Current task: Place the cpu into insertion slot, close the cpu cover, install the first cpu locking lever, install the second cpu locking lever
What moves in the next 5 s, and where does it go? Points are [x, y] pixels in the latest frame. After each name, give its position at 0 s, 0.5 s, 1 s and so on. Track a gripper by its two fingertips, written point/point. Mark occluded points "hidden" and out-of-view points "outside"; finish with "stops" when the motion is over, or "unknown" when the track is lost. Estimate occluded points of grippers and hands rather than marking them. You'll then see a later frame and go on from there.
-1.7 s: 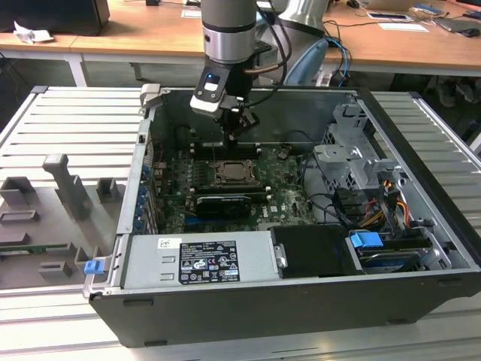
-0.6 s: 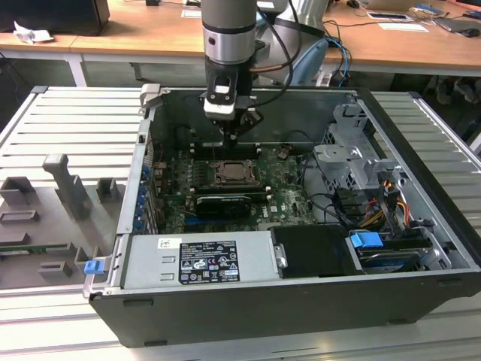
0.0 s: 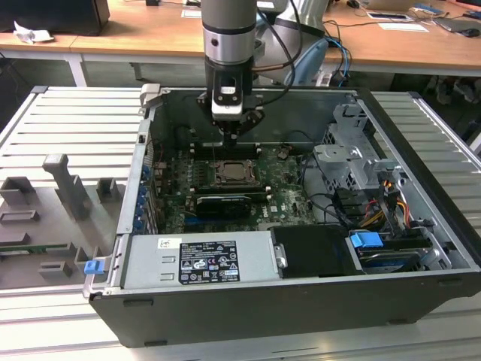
gripper: [230, 148]/[230, 148] [230, 148]/[230, 148] [230, 148]/[229, 148] [229, 148]/[229, 148] [228, 148]/[228, 148] [228, 148]/[227, 148] [227, 148]/[227, 148] [222, 148]/[221, 148] [216, 148]/[216, 148] [208, 148]/[208, 148] [208, 146]/[208, 146]

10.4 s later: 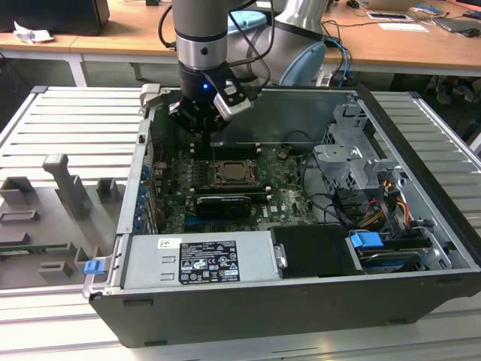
metal CPU locking lever: [214, 152] [215, 152] [217, 152] [221, 153] [224, 153] [228, 154] [231, 154] [232, 155] [232, 157] [232, 159] [232, 161]
gripper: [207, 148]/[206, 148] [207, 144]/[207, 144] [216, 144]/[216, 144] [228, 146]/[227, 146] [232, 147]/[231, 147] [232, 149]/[232, 149] [234, 150]/[233, 150] [235, 151]/[235, 151] [239, 153]/[239, 153] [240, 156]/[240, 156] [241, 158]/[240, 158]

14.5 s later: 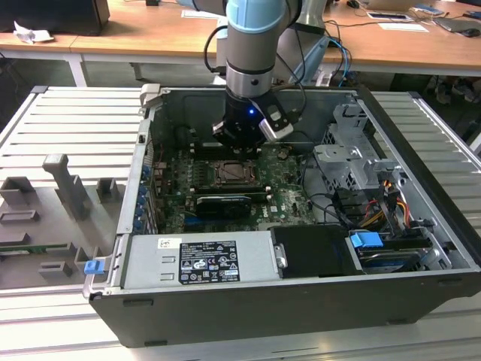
gripper: [242, 161]/[242, 161] [243, 156]/[243, 156] [244, 150]/[243, 150] [244, 151]/[244, 151] [244, 152]/[244, 152] [244, 153]/[244, 153] [244, 153]/[244, 153] [244, 154]/[244, 154] [244, 155]/[244, 155] [245, 157]/[244, 157] [245, 159]/[245, 159]

